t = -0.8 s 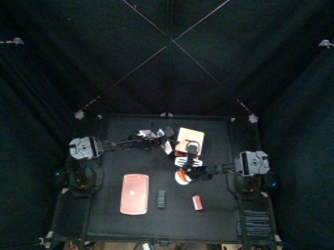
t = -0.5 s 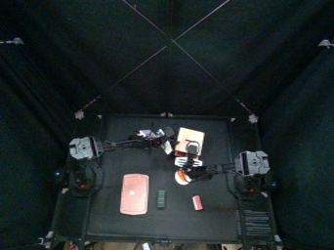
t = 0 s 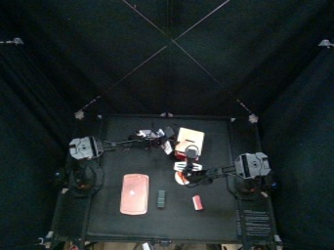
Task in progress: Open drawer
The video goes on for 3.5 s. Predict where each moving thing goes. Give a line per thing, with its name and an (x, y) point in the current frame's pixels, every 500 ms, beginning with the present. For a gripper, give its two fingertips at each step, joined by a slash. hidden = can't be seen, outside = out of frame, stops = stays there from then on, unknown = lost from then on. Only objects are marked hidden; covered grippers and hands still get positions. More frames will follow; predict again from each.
wooden drawer with red front: (188, 149) (187, 155) (185, 160) stops
right gripper: (184, 159)/(187, 160) (183, 165)/(186, 166) (182, 171)/(185, 171) stops

